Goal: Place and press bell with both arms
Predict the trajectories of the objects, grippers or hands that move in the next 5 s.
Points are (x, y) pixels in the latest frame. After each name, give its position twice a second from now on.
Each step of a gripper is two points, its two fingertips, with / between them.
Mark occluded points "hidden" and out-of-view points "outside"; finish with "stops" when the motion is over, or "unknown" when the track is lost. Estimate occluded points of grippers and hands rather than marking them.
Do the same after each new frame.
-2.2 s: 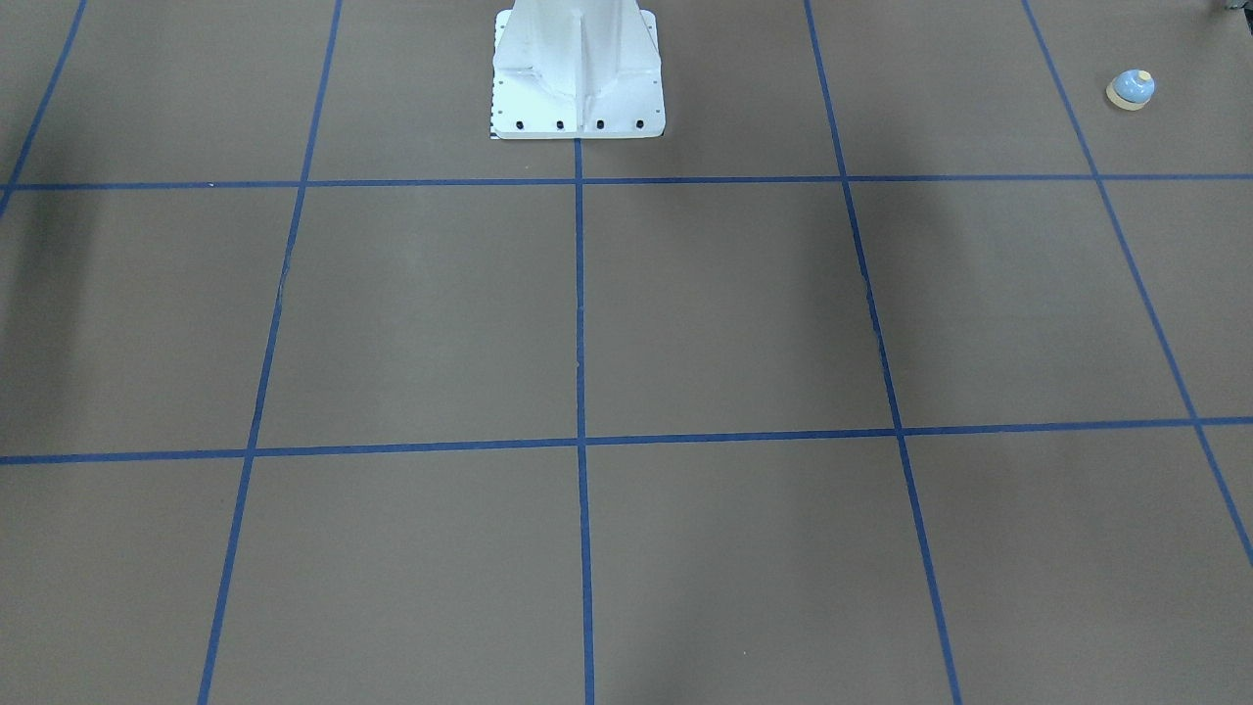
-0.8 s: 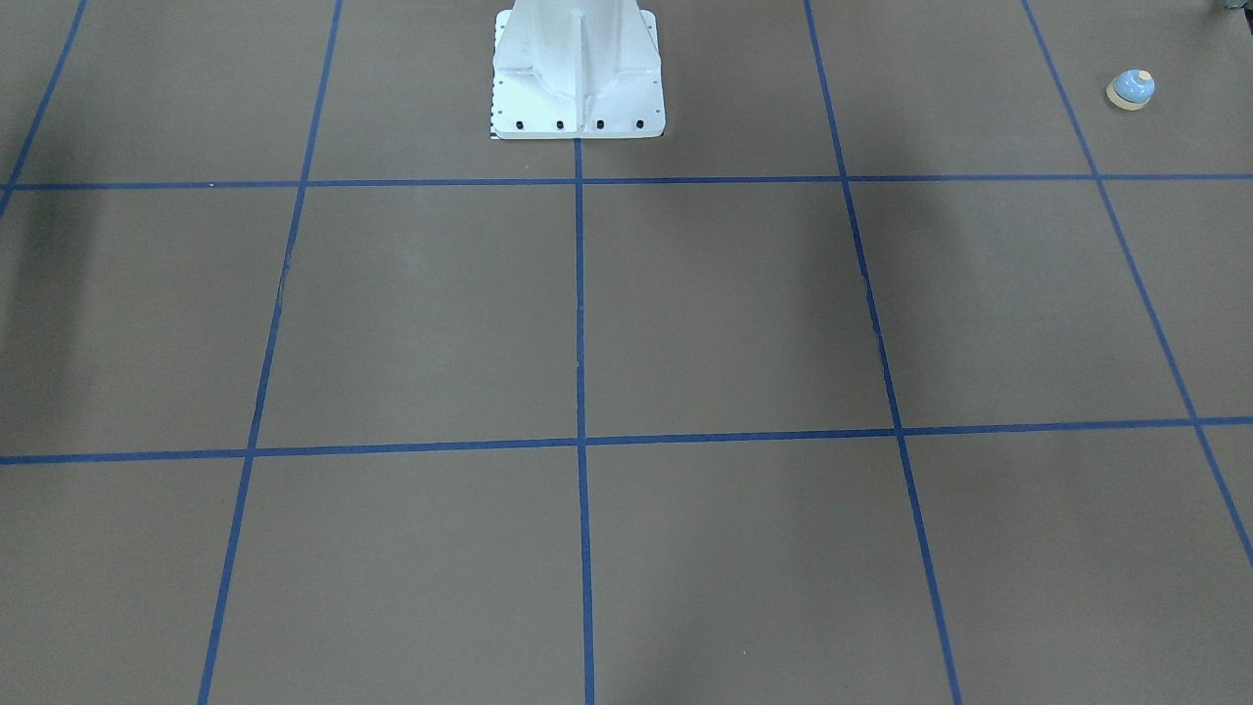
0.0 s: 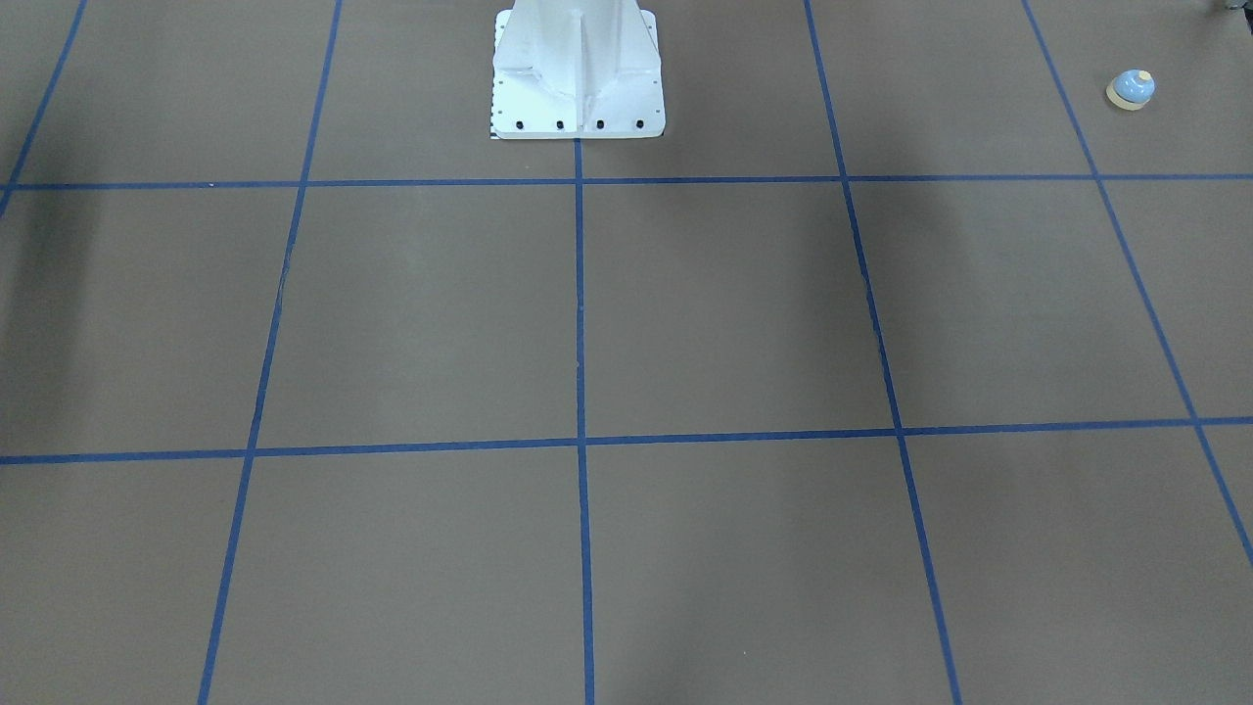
robot's left gripper: outside outside outside/(1203, 150) (1213, 126)/(1153, 117) (1201, 108)/(1143, 96) (1193, 105)/(1137, 90) (1174, 109)/(1120, 94) (1152, 115)/(1100, 100) (1161, 104)/(1109, 89) stops

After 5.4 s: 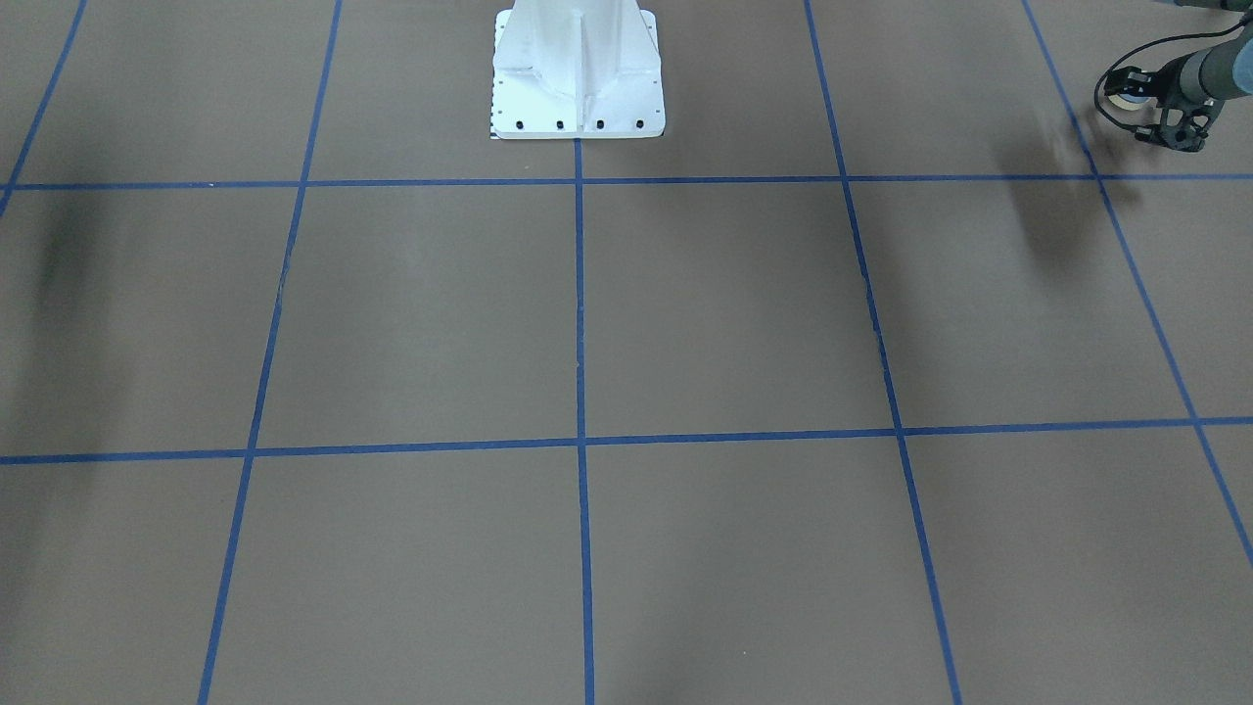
small blue bell: (1130, 90) (1124, 81) (1099, 83) (1036, 107) (974, 131) (902, 181) (766, 223) (617, 259) hidden hidden hidden
robot's left gripper: (1157, 101)/(1108, 88) (1143, 93)/(1108, 84) (1121, 81)/(1088, 69) (1063, 76)/(1033, 62) (990, 136)/(959, 123) (922, 189)/(884, 179) (790, 240)/(745, 236) (637, 267)/(588, 268) (593, 300)/(545, 303) (596, 312)/(549, 315) (596, 313)/(551, 315)

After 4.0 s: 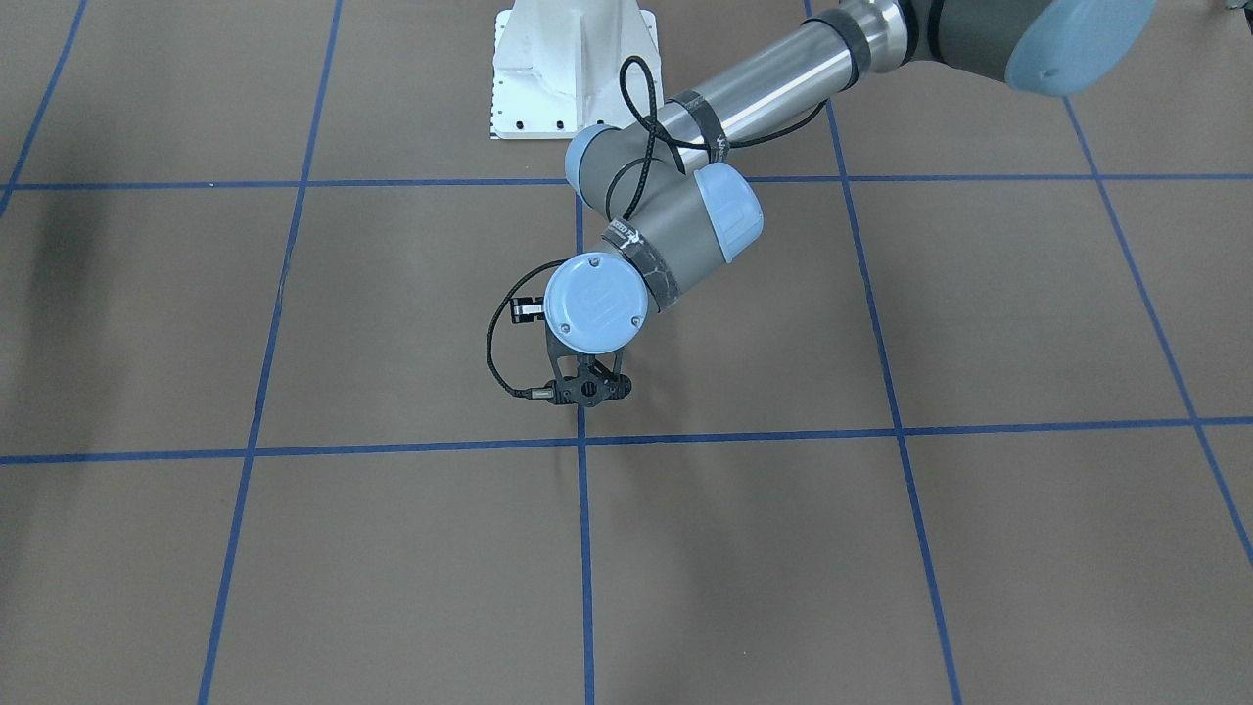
robot's left gripper: (593, 301)/(546, 304) (596, 313)/(549, 315) (596, 313)/(550, 315) (595, 310)/(547, 312) (601, 312)/(534, 314) (670, 323)/(597, 327) (905, 313)/(834, 305) (1065, 296)/(993, 285) (1110, 295)/(1036, 283) (1141, 294)/(1065, 281) (1143, 292)/(1067, 280)
robot's right gripper: outside outside outside outside outside outside (6, 322)/outside (265, 314)/(191, 320) (470, 274)/(458, 275) (555, 272)/(555, 272) (568, 289)/(568, 289)

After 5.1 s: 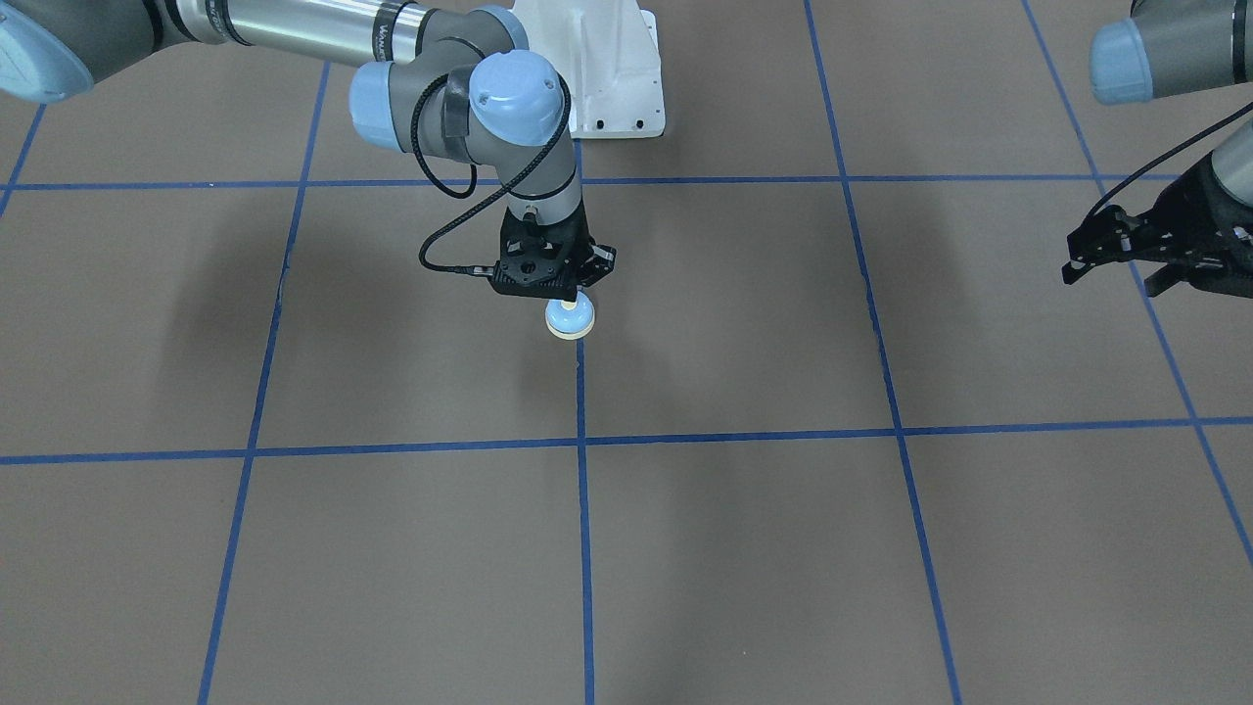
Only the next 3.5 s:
robot's left gripper: (1143, 291)/(1067, 278) (1144, 283)/(1067, 270) (1144, 274)/(1068, 261) (1153, 272)/(1076, 259) (1225, 258)/(1144, 243) outside/(1217, 225) outside/(1249, 216) outside/(1250, 216)
robot's right gripper: (569, 292)/(569, 292) (568, 296)/(568, 296) (550, 301)/(550, 301) (379, 314)/(377, 314) (169, 328)/(99, 334) outside outside outside

